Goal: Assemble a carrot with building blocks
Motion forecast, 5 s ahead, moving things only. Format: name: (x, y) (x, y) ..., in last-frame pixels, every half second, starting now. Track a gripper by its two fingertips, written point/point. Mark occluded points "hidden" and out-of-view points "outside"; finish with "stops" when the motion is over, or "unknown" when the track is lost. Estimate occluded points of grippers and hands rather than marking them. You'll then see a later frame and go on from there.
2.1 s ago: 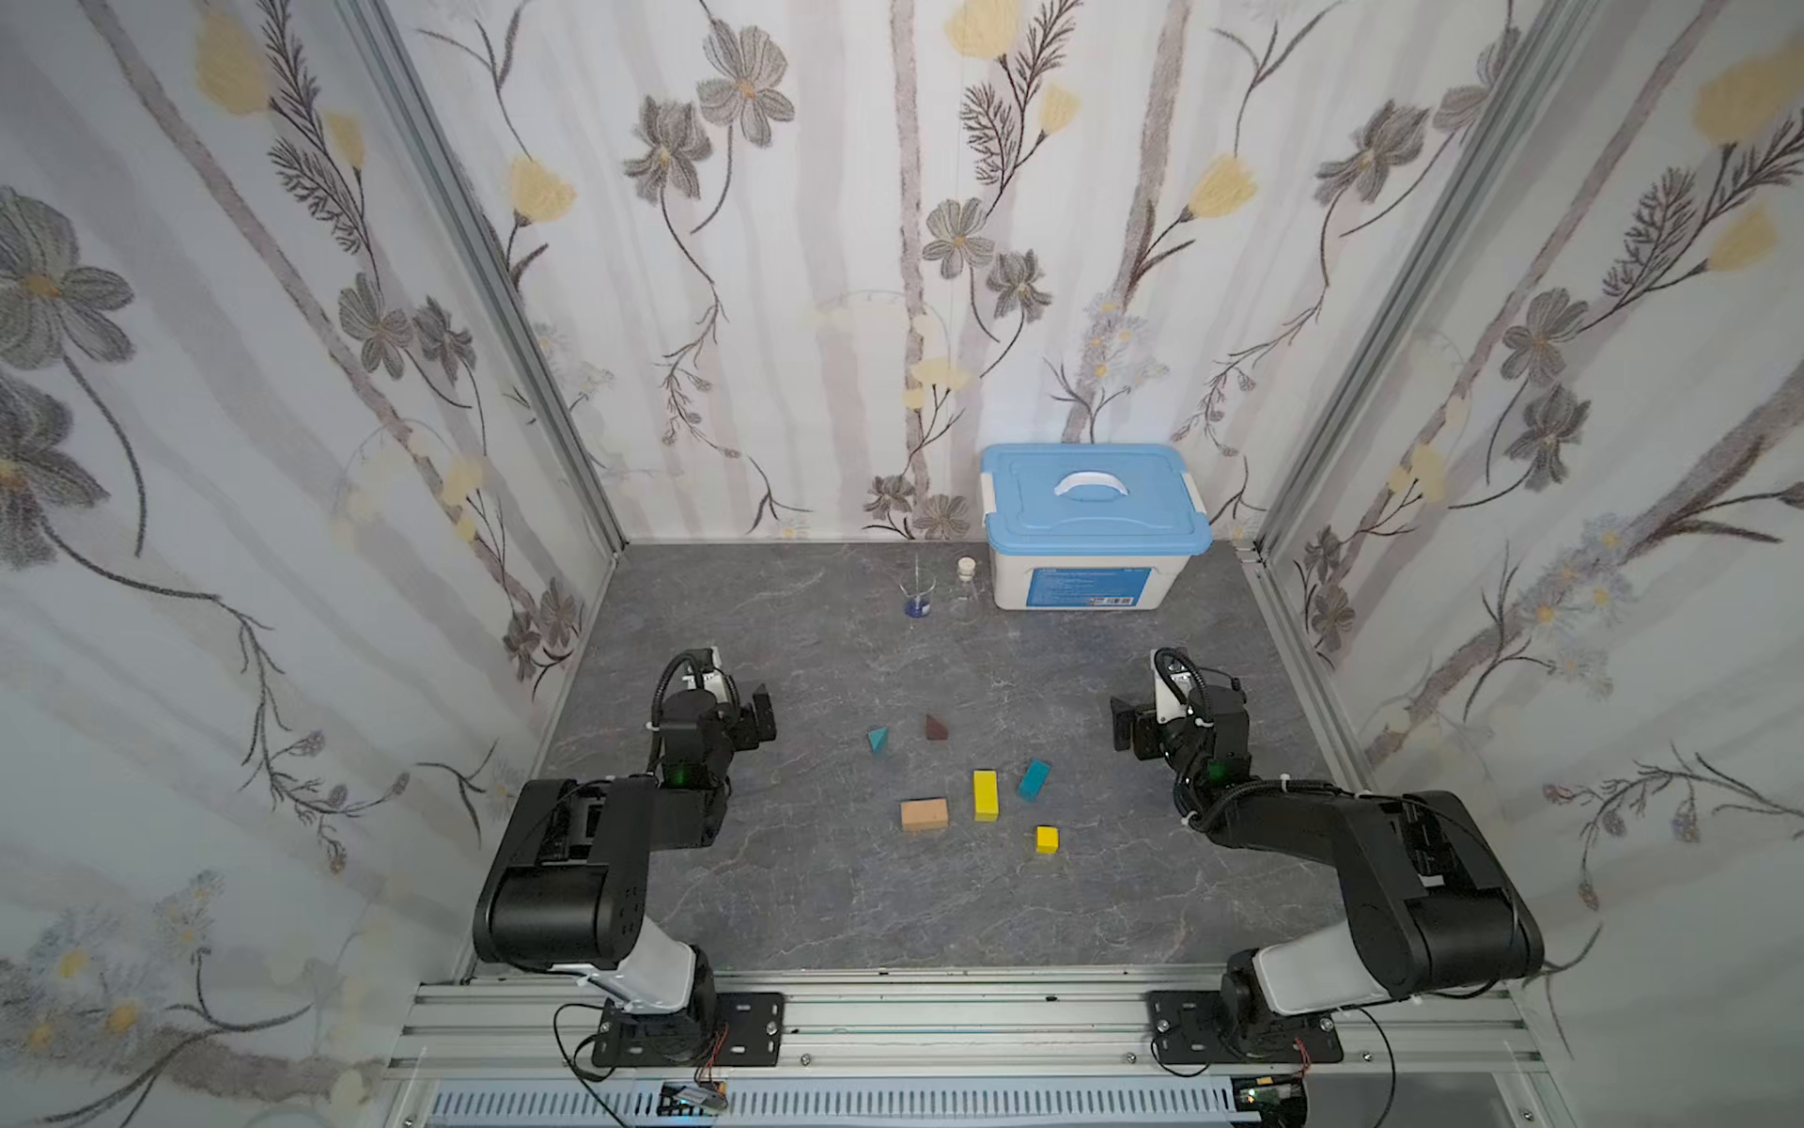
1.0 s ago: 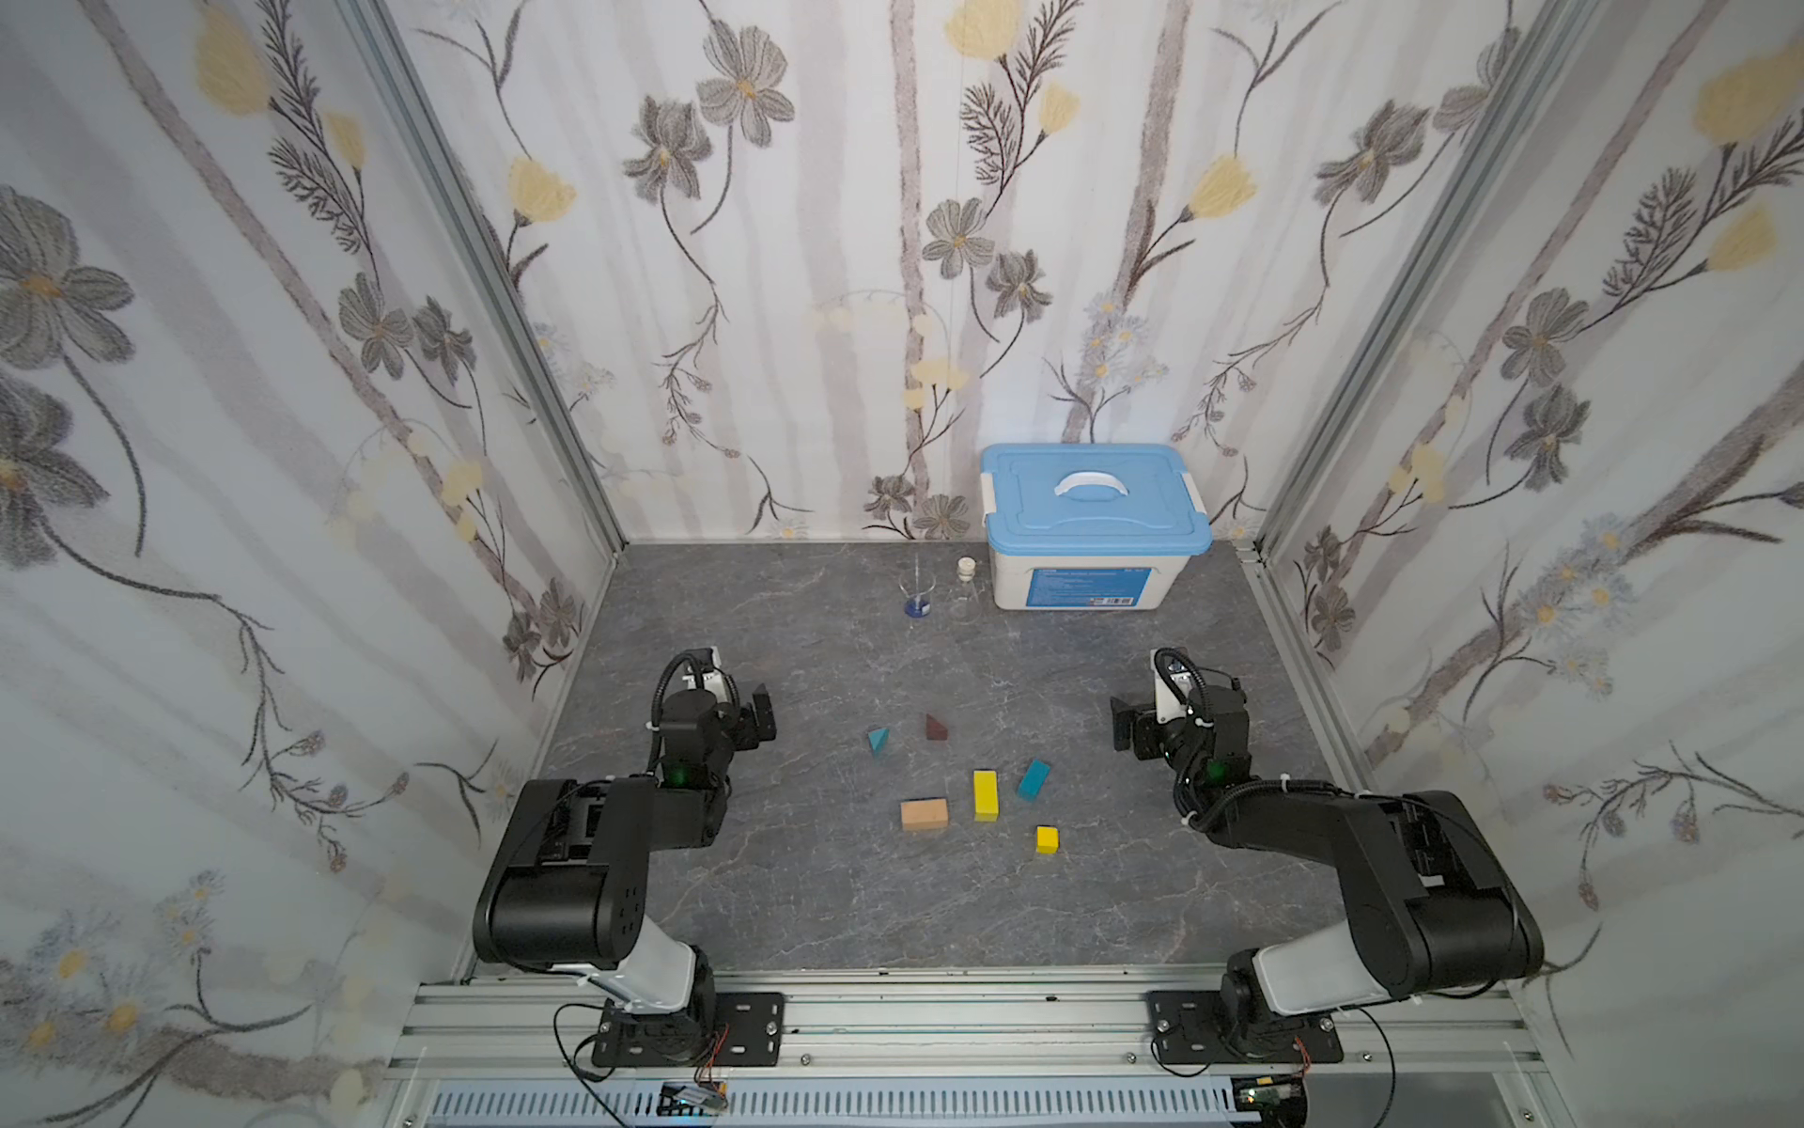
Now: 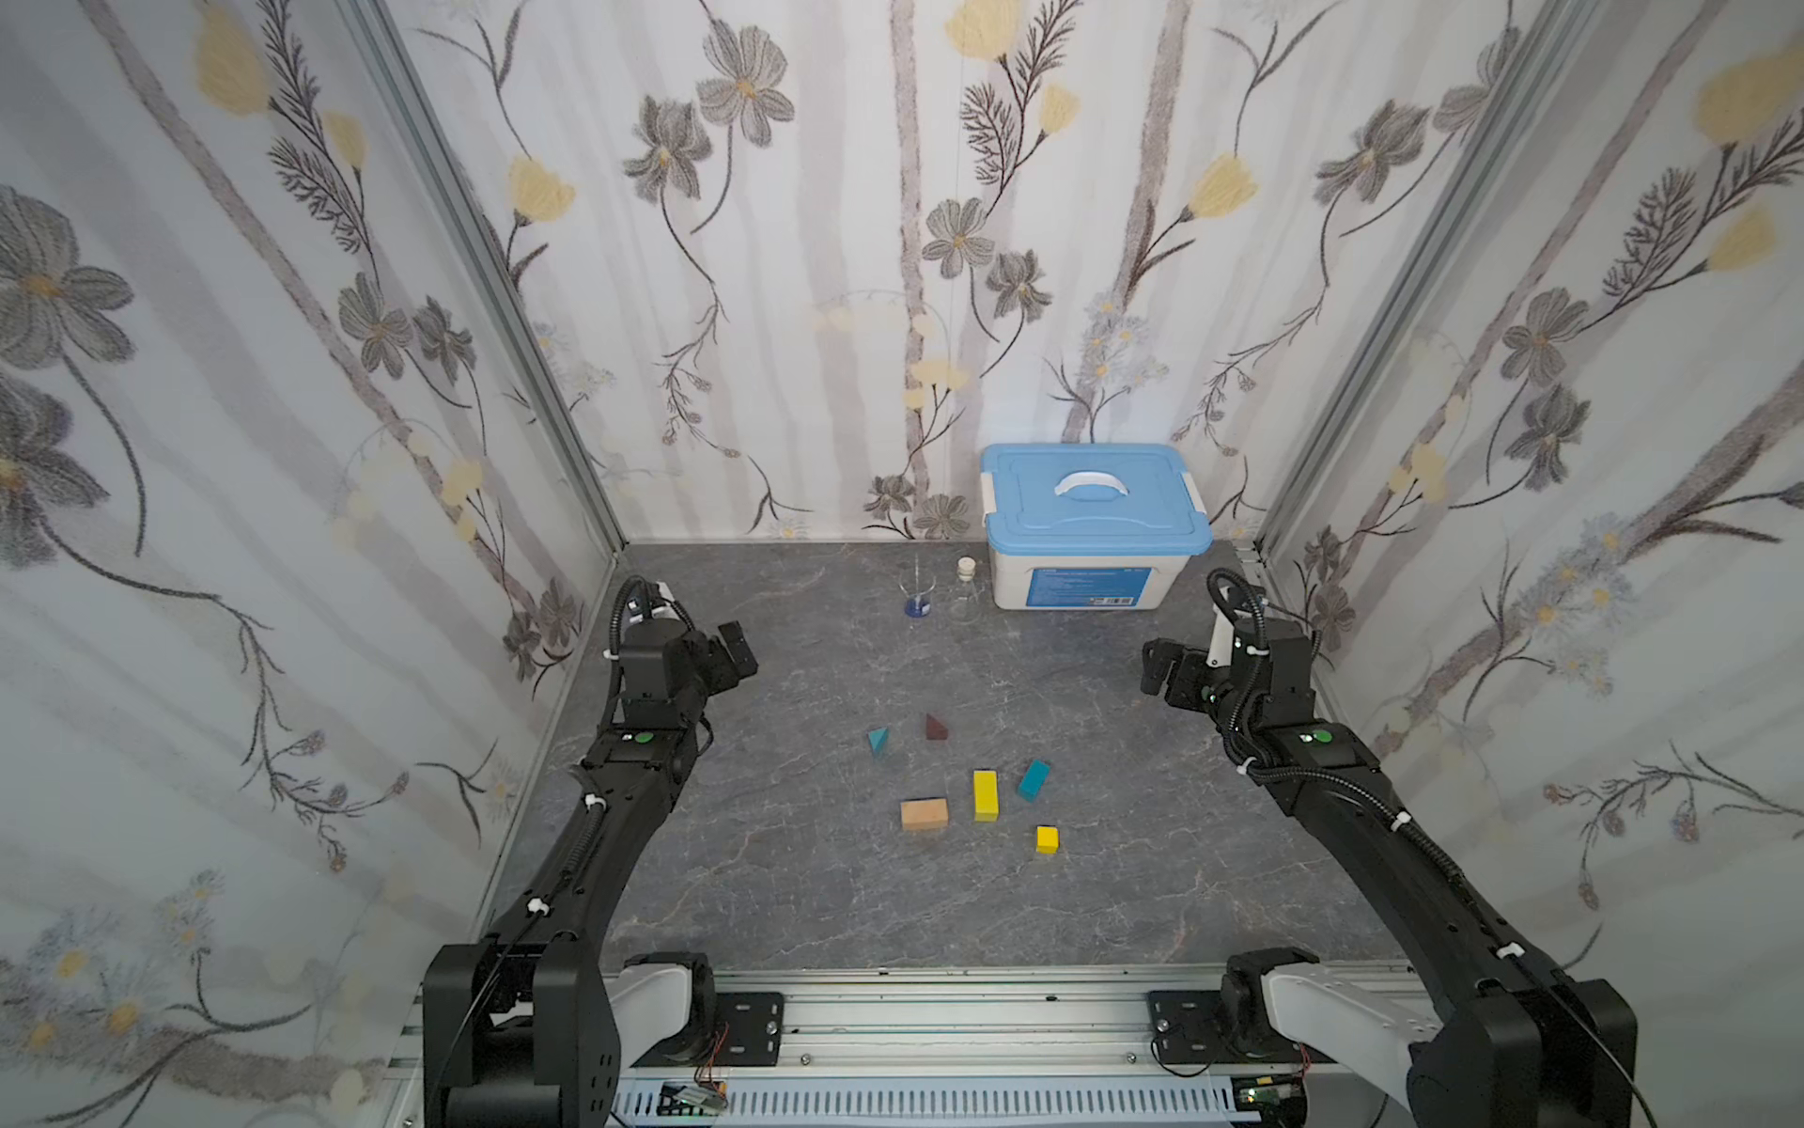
orange rectangular block: (925, 812) (925, 812) (925, 812) hidden hidden hidden (935, 776) (946, 763) (956, 750) stops
left gripper: (708, 629)/(736, 623) (739, 657)/(766, 651) (758, 675)/(783, 670) (756, 678)/(782, 674) (757, 677)/(782, 674) (761, 669)/(784, 666) (765, 660)/(788, 658) (774, 649)/(795, 646) (782, 637)/(802, 634) stops
right gripper: (1150, 646)/(1175, 646) (1043, 725)/(1042, 704) (971, 787)/(950, 756) (954, 822)/(922, 800) (946, 834)/(911, 816) (950, 813)/(925, 790) (954, 792)/(938, 767) (961, 778)/(949, 752) (968, 764)/(959, 736) stops

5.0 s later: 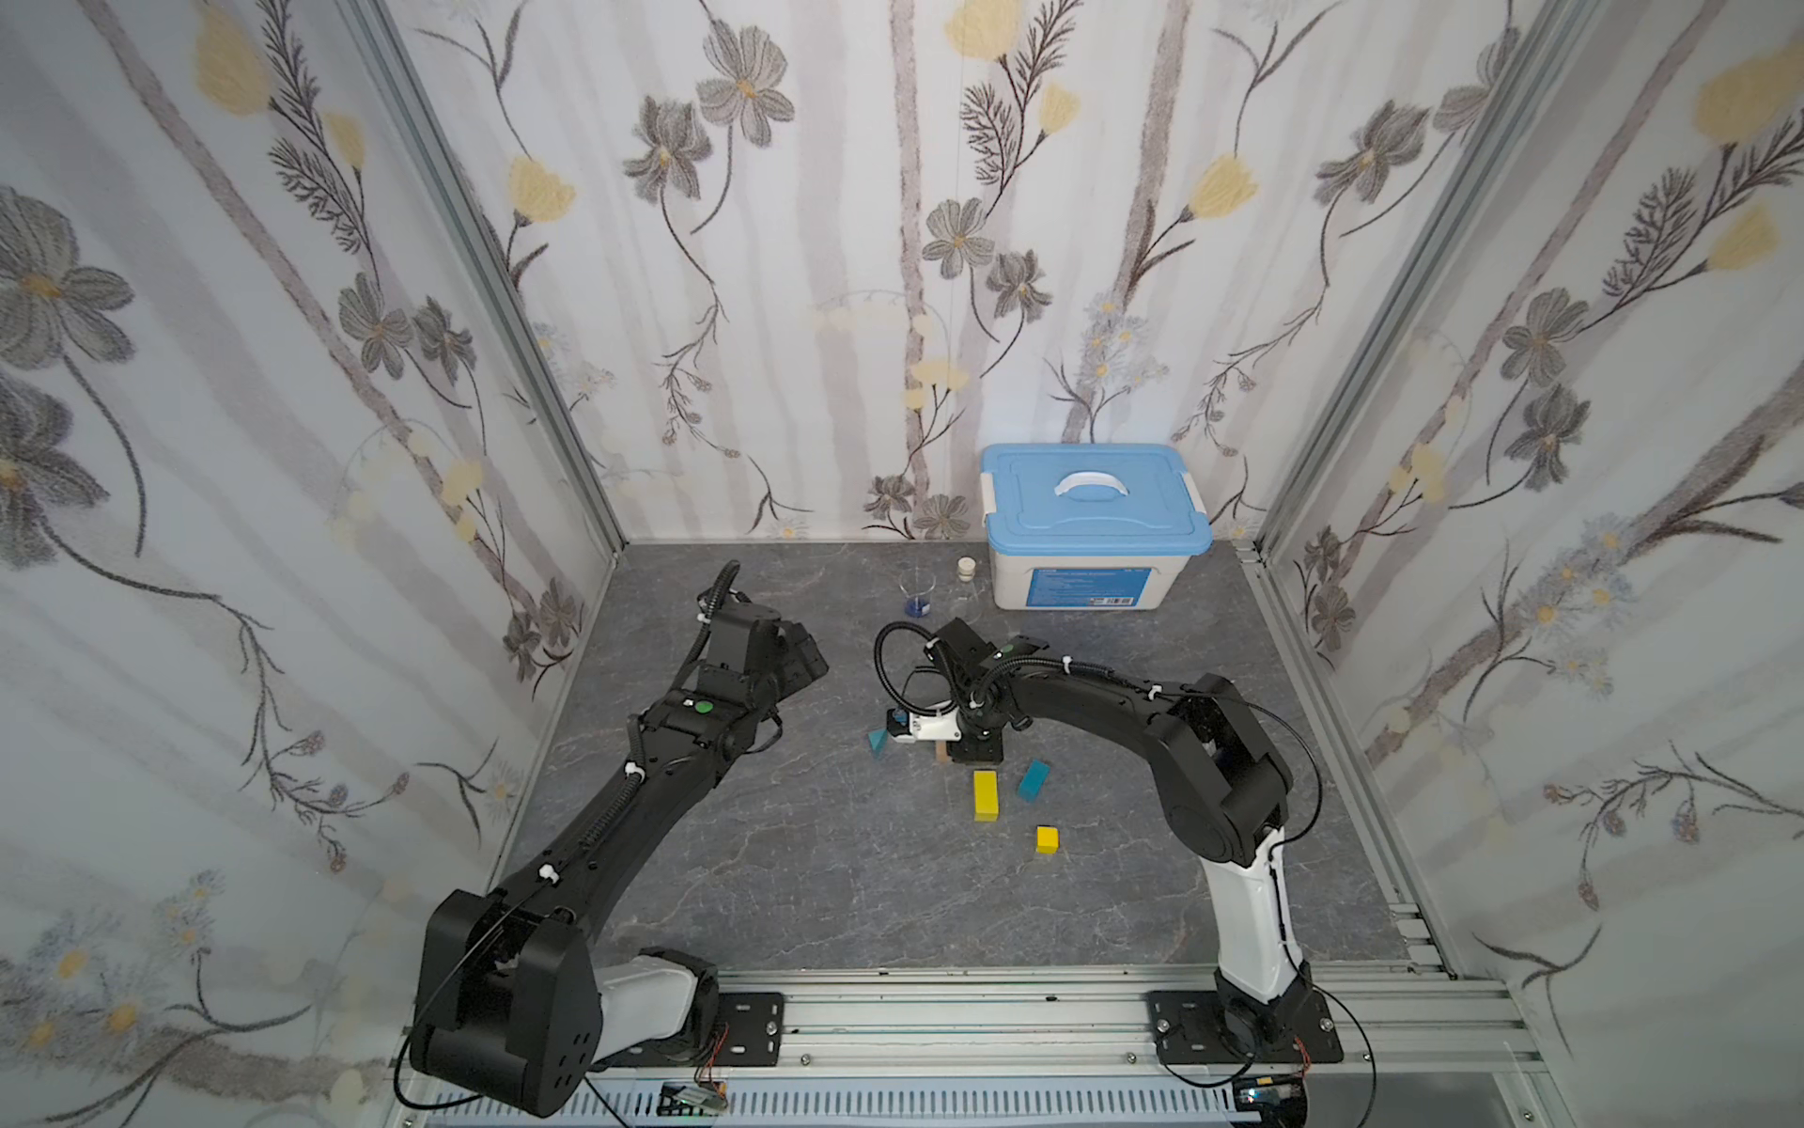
left gripper: (789, 629)/(806, 626) (789, 629)/(806, 626) (790, 628)/(807, 625) (776, 627)/(794, 623) (735, 631)/(757, 621) (721, 637)/(745, 625) stops
right gripper: (964, 761)/(958, 730) (964, 757)/(958, 729) (964, 756)/(958, 726) (951, 757)/(939, 729) (917, 761)/(892, 740) (898, 761)/(870, 738) (882, 761)/(854, 733) (890, 755)/(862, 730) stops

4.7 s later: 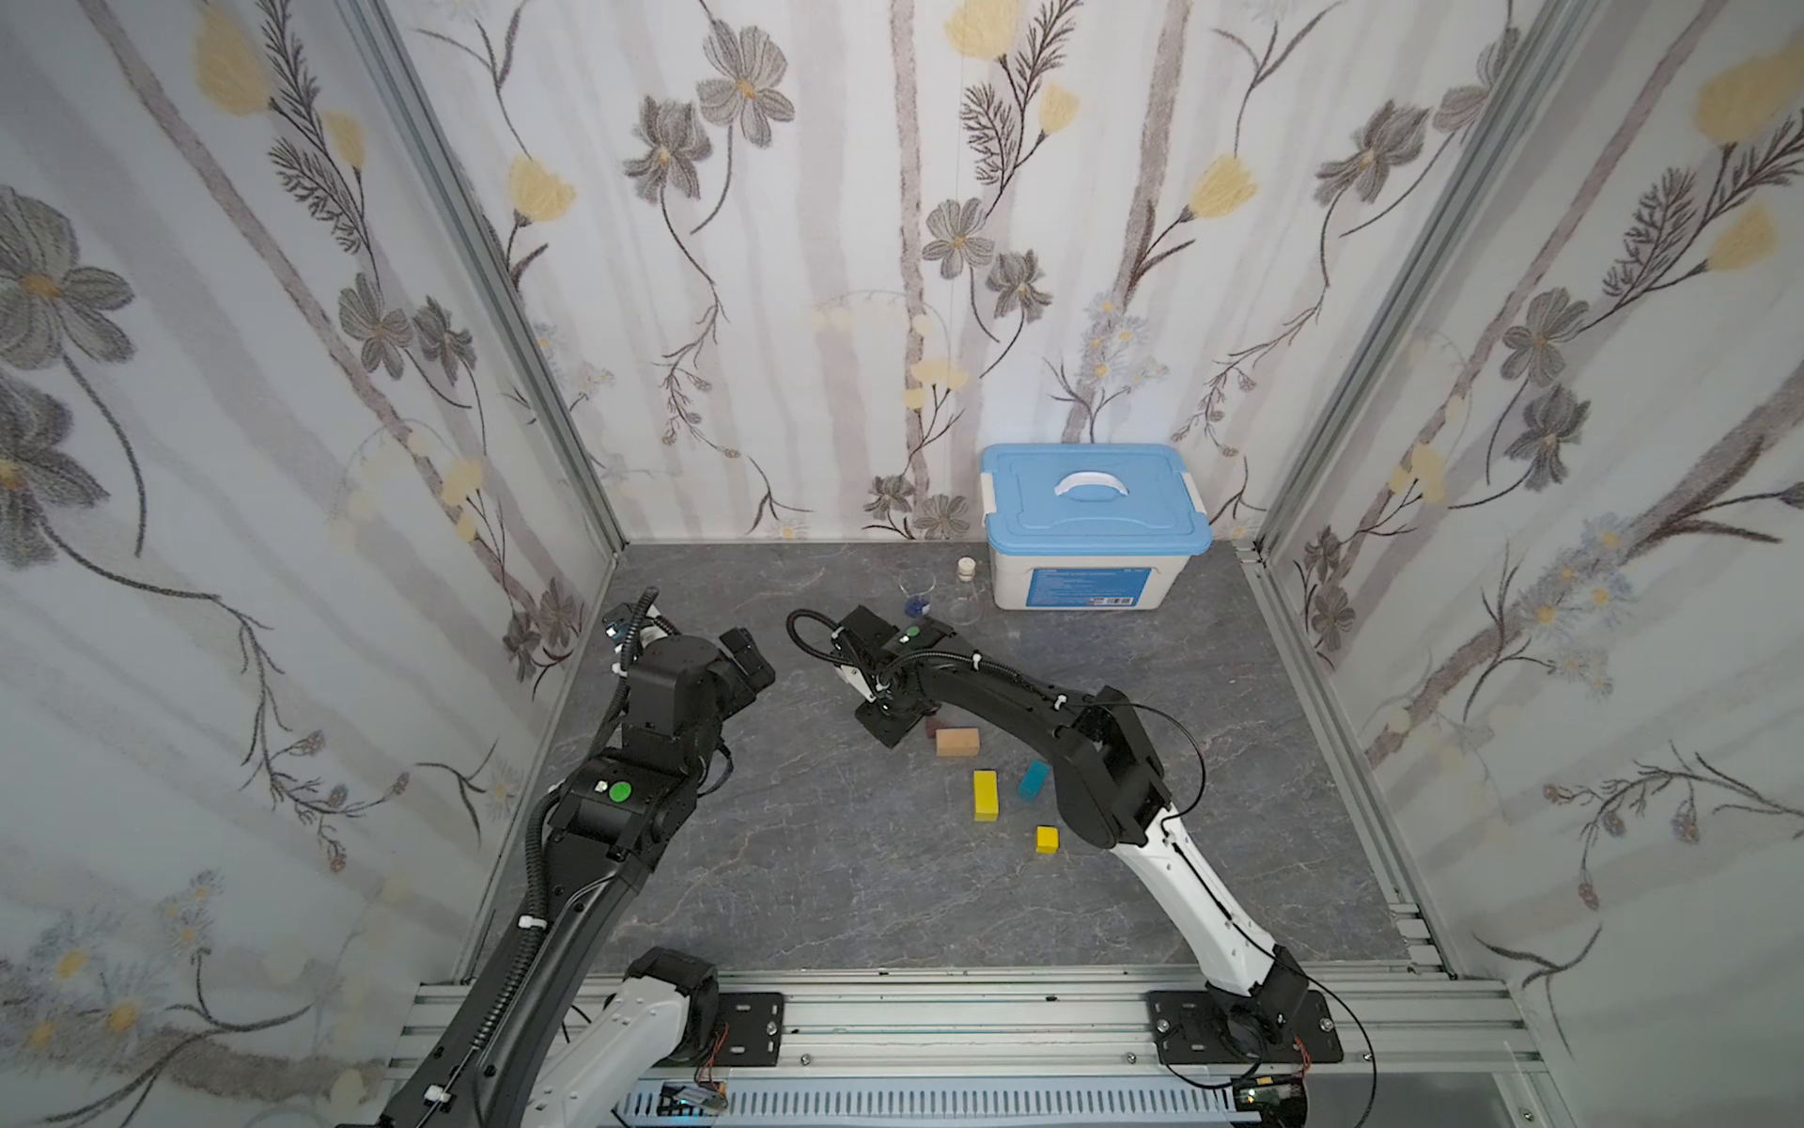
left gripper: (722, 637)/(747, 629) (722, 634)/(747, 626) (724, 637)/(750, 629) (735, 629)/(760, 621) (752, 616)/(776, 609) (764, 602)/(789, 597) stops
right gripper: (891, 747)/(868, 725) (888, 747)/(868, 725) (888, 736)/(868, 713) (942, 718)/(919, 699) (984, 714)/(961, 699) (1000, 726)/(977, 711) (999, 733)/(977, 716) (996, 733)/(976, 716) (995, 725)/(972, 708) (990, 707)/(968, 690) (988, 694)/(970, 682)

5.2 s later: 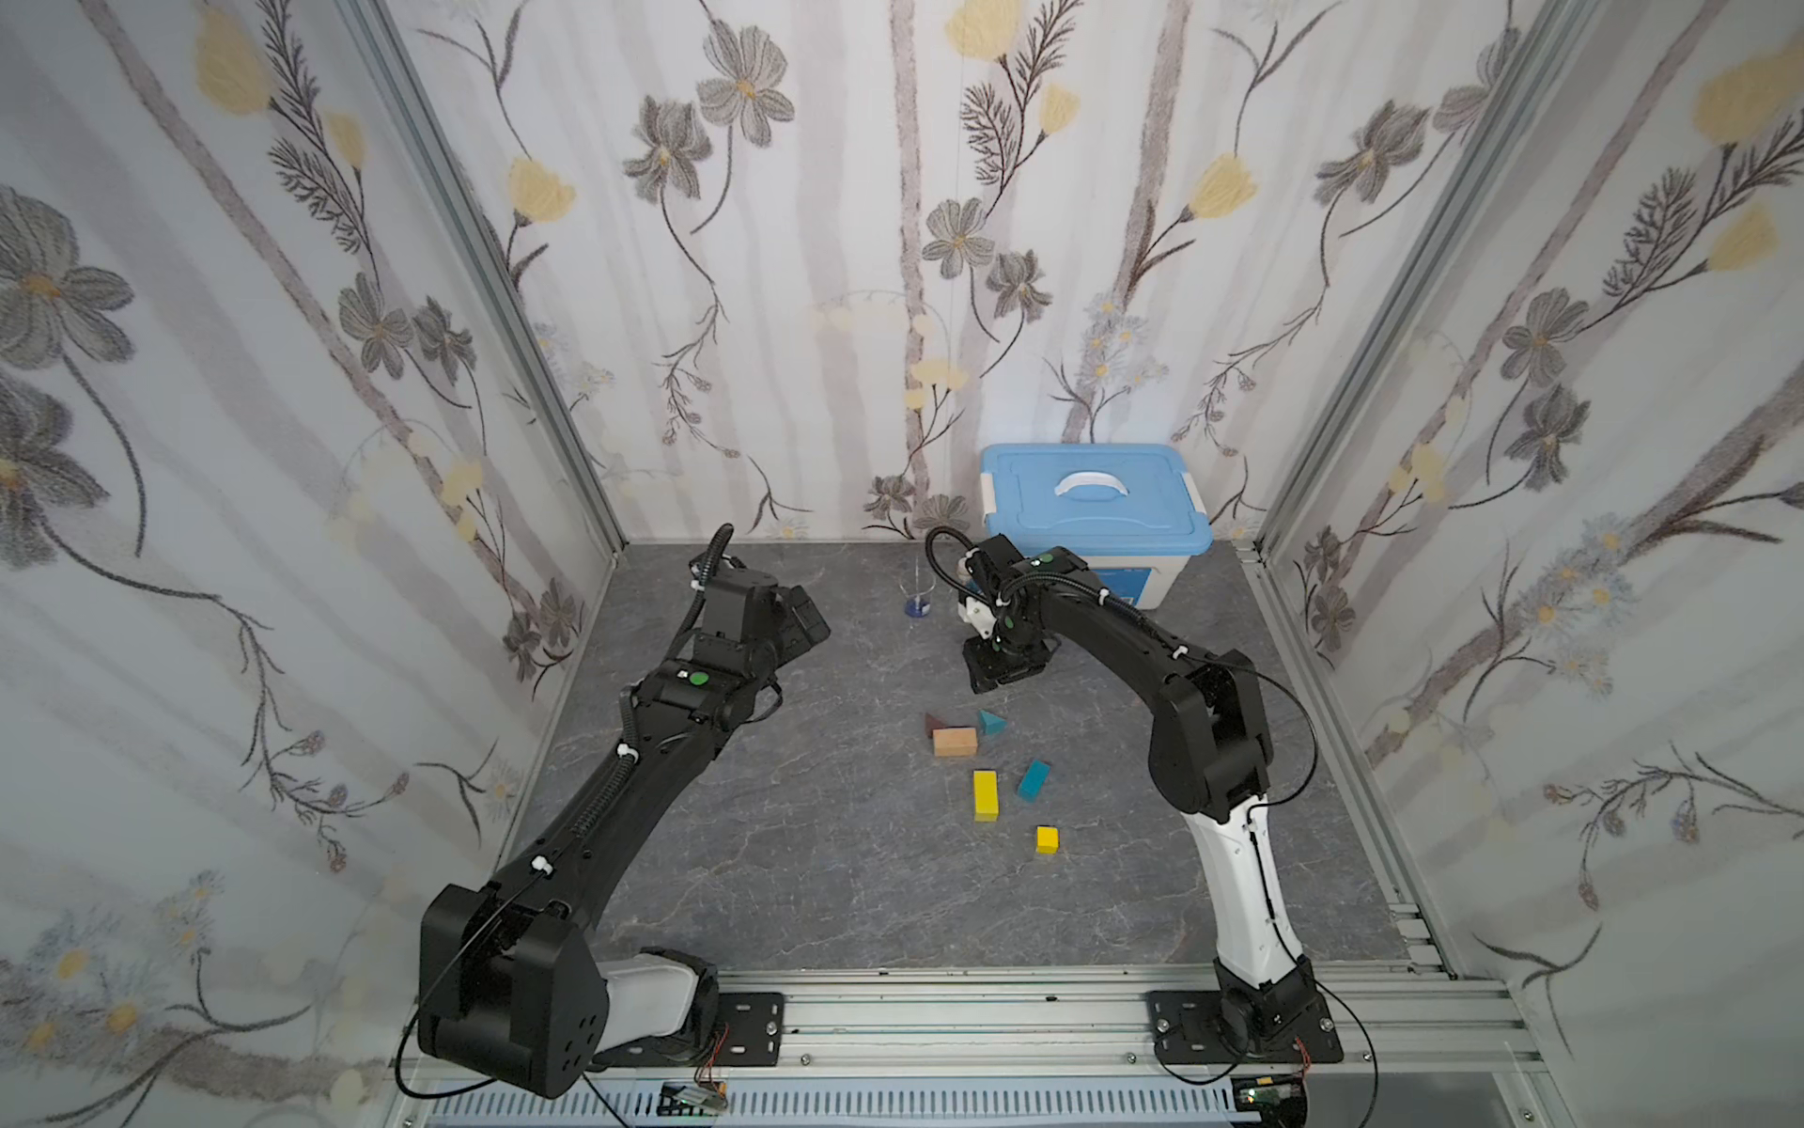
right gripper: (989, 691)/(973, 682) (994, 701)/(979, 696) (998, 709)/(984, 706) (1001, 694)/(987, 691) (1020, 716)/(1006, 713) (1006, 728)/(995, 725) (1000, 728)/(988, 725) (996, 727)/(984, 725) (1003, 711)/(986, 711) (994, 766)/(974, 768) (985, 796)/(963, 801)

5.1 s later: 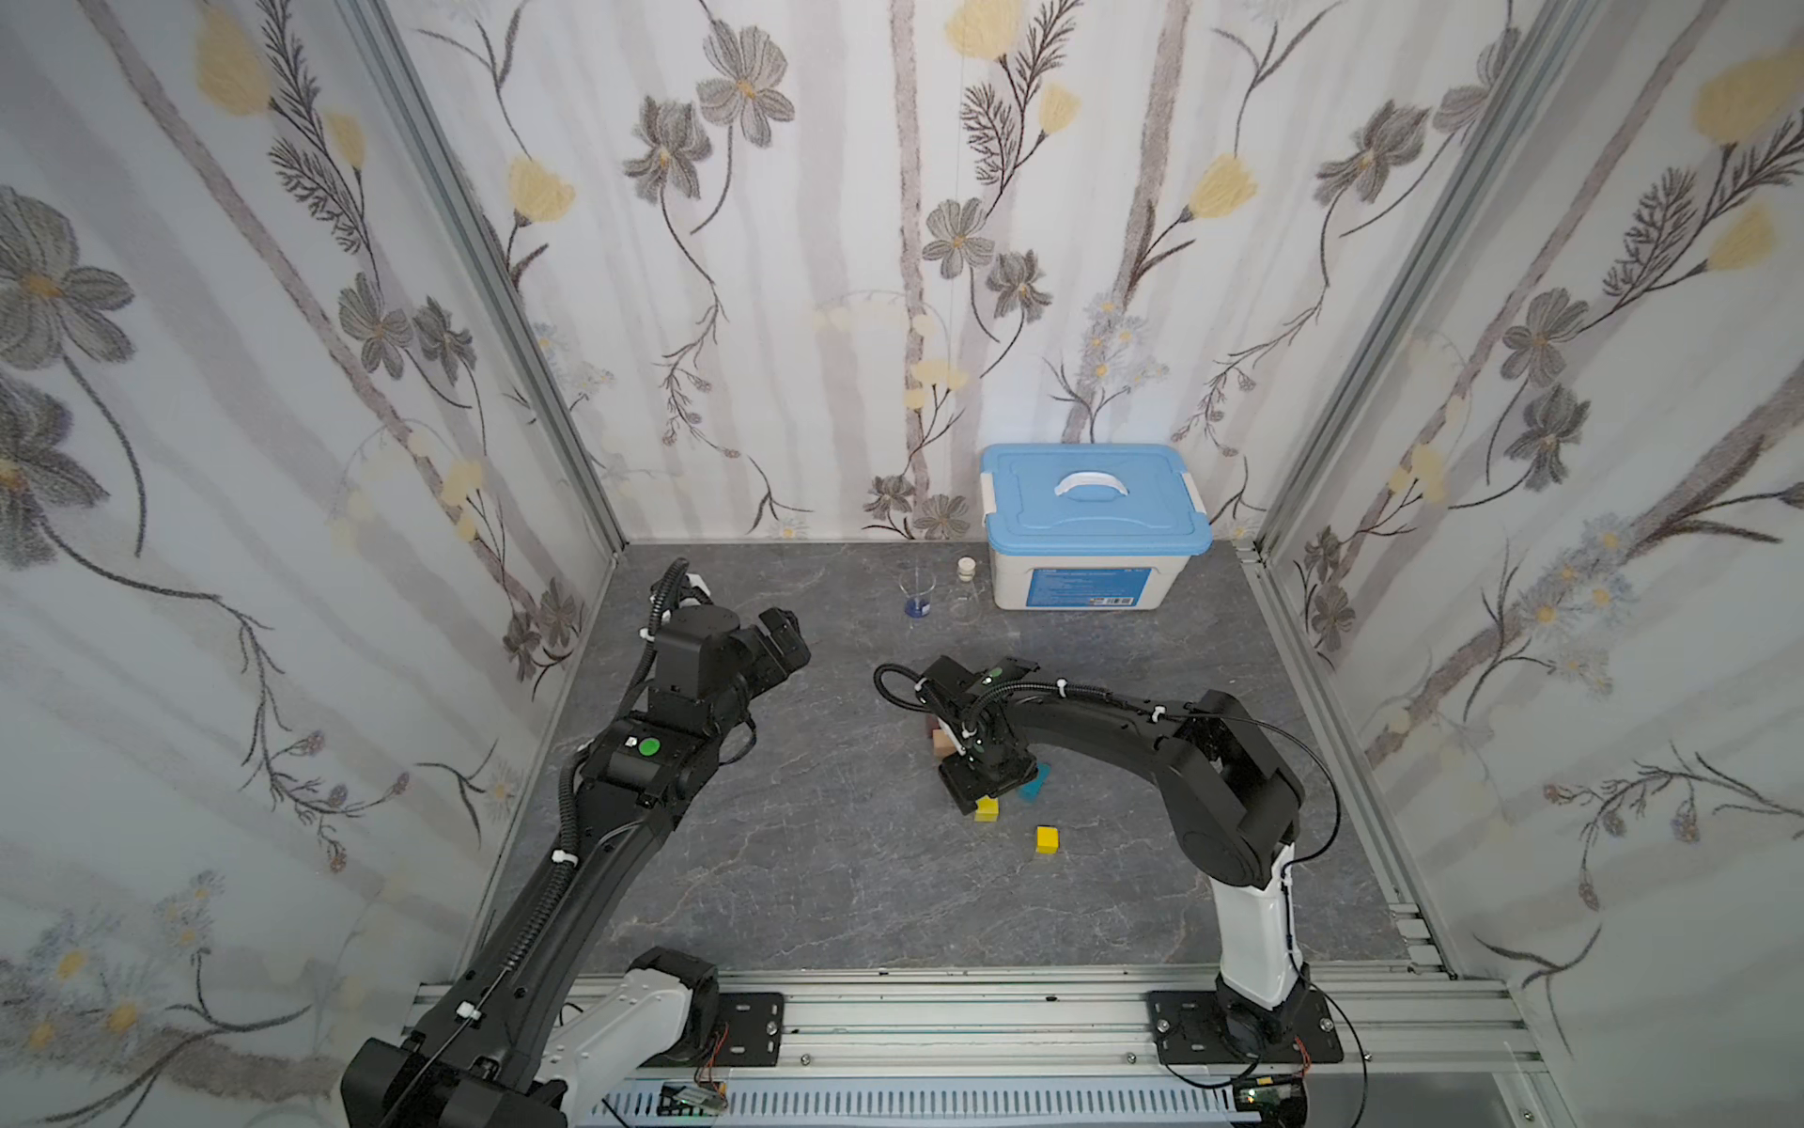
long yellow block: (984, 795) (972, 797) (964, 787) (961, 784) stops
left gripper: (761, 618)/(789, 612) (761, 618)/(789, 612) (761, 618)/(789, 612) (809, 656)/(841, 657) (899, 728)/(938, 742) (945, 772)/(982, 795) (945, 780)/(985, 806) (936, 775)/(982, 801) (936, 773)/(987, 790) (927, 769)/(978, 779) (929, 768)/(980, 775)
right gripper: (984, 801)/(961, 807) (977, 797)/(955, 806) (973, 790)/(953, 798) (991, 774)/(972, 771) (1026, 750)/(1009, 726) (1056, 742)/(1039, 708) stops

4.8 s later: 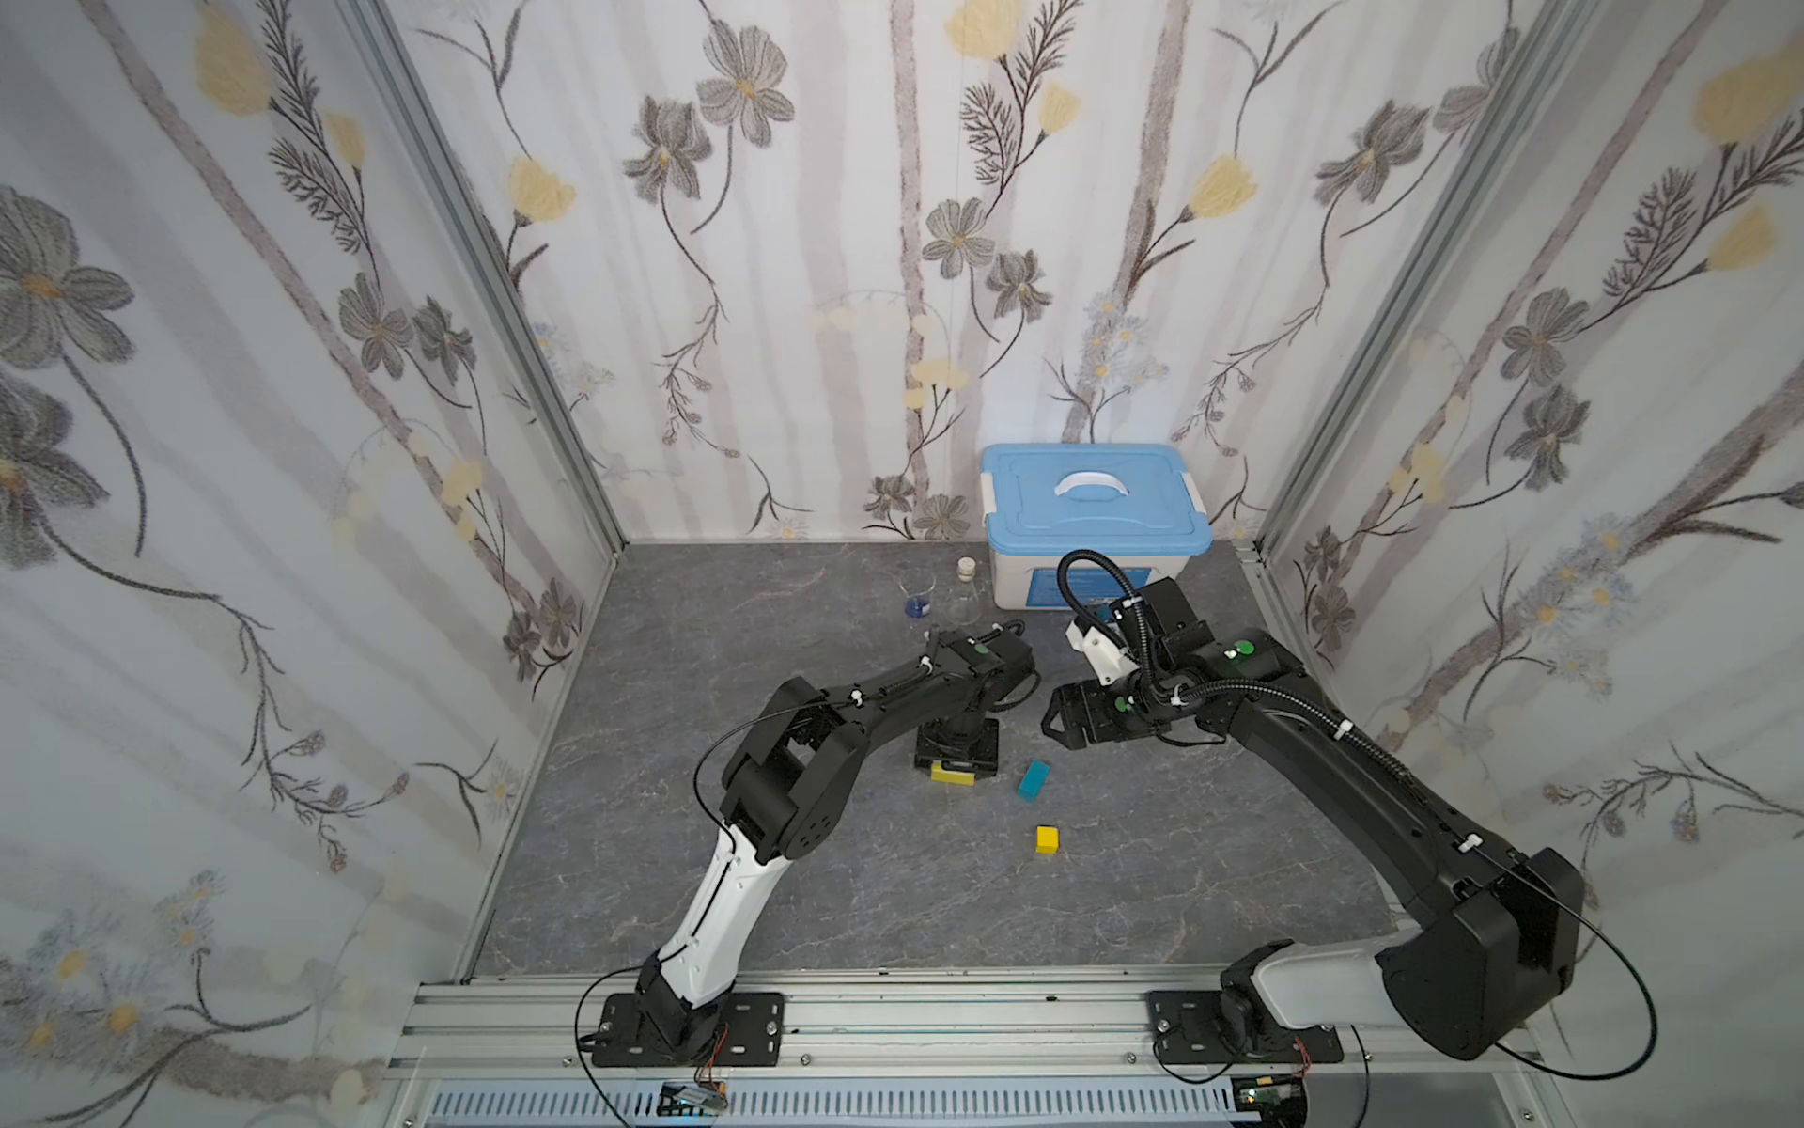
left gripper: (927, 767)/(978, 775) (930, 770)/(984, 775) (916, 767)/(992, 773) (869, 741)/(943, 740) (839, 736)/(915, 731) (832, 736)/(908, 730) (831, 754)/(914, 748) (832, 772)/(919, 763) stops
right gripper: (1063, 744)/(1046, 711) (1057, 742)/(1040, 711) (1054, 744)/(1037, 713) (1031, 794)/(1014, 770) (985, 808)/(968, 786) (971, 807)/(956, 782) (983, 804)/(967, 777) stops

